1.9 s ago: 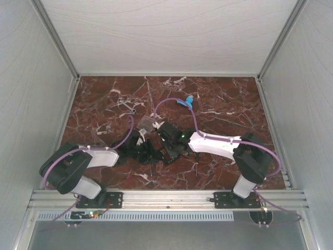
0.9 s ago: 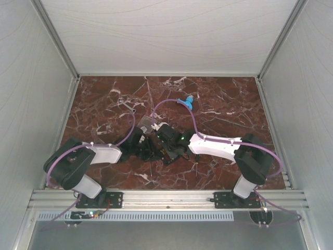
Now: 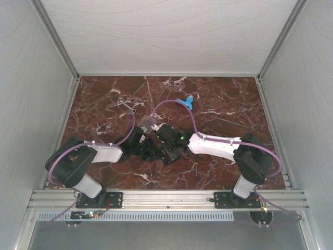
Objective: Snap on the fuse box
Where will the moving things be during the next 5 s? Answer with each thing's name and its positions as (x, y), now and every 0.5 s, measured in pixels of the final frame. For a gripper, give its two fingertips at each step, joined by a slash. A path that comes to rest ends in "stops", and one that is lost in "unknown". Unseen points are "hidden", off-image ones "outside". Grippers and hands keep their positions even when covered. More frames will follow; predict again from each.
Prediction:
robot's left gripper: (161, 157)/(163, 156) (161, 157)/(163, 155) (161, 157)/(163, 155) (161, 157)/(163, 155) (161, 157)/(163, 155) (161, 156)/(163, 155) (161, 157)/(163, 155) (158, 158)/(161, 155) (156, 162)/(161, 159) (158, 165)/(163, 163) (160, 167)/(164, 165)

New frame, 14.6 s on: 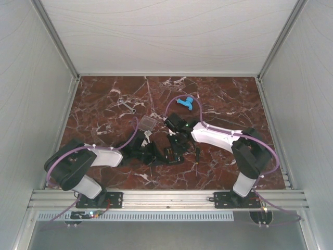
robot's left gripper: (164, 163)/(167, 161) (164, 163)/(167, 161) (165, 163)/(167, 161) (165, 164)/(168, 162) (167, 163)/(168, 162) (168, 163)/(169, 162) (170, 161)/(171, 160) (167, 160)/(169, 157) (162, 160)/(166, 157) (164, 157)/(168, 154) (165, 157)/(169, 154)
robot's right gripper: (174, 157)/(176, 156) (174, 156)/(176, 155) (174, 156)/(176, 156) (175, 157)/(176, 157) (175, 157)/(176, 157) (175, 156)/(177, 156) (176, 153)/(177, 153) (174, 151)/(177, 149) (175, 150)/(176, 149) (175, 152)/(177, 151) (176, 153)/(177, 152)

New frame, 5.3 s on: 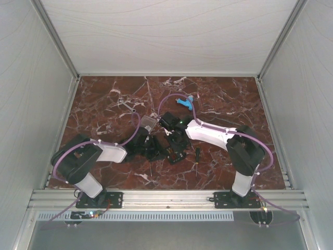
robot's left gripper: (165, 157)/(169, 154) (165, 157)/(169, 154) (165, 157)/(169, 154) (161, 157)/(166, 154) (156, 147)/(165, 144) (156, 145)/(165, 143) (158, 148)/(165, 146) (161, 148)/(166, 146) stops

